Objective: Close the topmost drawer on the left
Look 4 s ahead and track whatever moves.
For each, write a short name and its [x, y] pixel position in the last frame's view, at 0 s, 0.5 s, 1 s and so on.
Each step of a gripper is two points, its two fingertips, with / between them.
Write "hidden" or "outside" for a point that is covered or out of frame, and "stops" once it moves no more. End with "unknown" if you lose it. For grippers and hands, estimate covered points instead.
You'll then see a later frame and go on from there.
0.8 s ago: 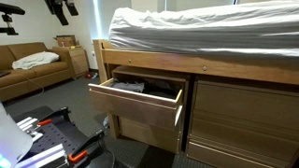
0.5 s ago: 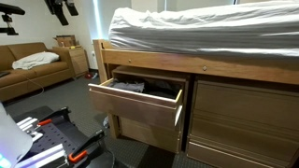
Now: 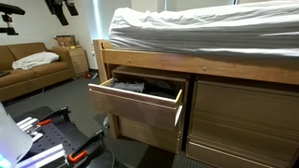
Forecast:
black two-finger robot gripper: [65, 25]/[75, 15] [62, 49]/[72, 45] [66, 66]/[75, 64] [74, 78]/[79, 79] [72, 99]/[72, 103] [82, 103]/[80, 109] [95, 105]/[89, 112] [106, 107]/[99, 116] [111, 103]/[103, 112]

